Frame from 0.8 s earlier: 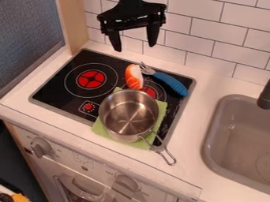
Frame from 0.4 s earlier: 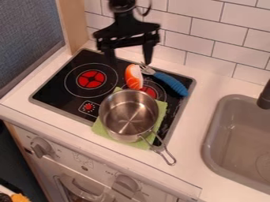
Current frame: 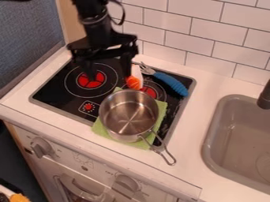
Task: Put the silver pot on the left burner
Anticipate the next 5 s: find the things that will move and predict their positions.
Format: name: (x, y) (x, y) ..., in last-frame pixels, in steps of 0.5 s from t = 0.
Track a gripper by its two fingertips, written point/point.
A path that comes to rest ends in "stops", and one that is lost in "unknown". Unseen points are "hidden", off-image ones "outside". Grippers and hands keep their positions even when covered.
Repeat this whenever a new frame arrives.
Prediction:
silver pot: (131, 118) (131, 118) (131, 118) (137, 115) (140, 114) (137, 104) (132, 79) (111, 46) (92, 46) (90, 55) (89, 57)
black robot gripper: (92, 80)/(127, 76) (82, 96)/(119, 98) (86, 110)/(122, 113) (97, 113)/(116, 115) (104, 116)/(112, 117) (103, 105)/(110, 106) (100, 80)/(106, 81) (81, 51)/(87, 50) (65, 52)/(71, 51) (67, 62)/(73, 61) (61, 66)/(76, 62)

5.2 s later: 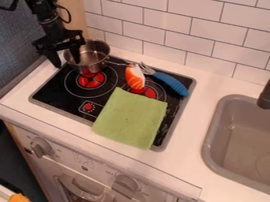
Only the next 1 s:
black robot gripper: (58, 67)/(78, 62) (56, 62)/(82, 57) (55, 40)/(83, 35)

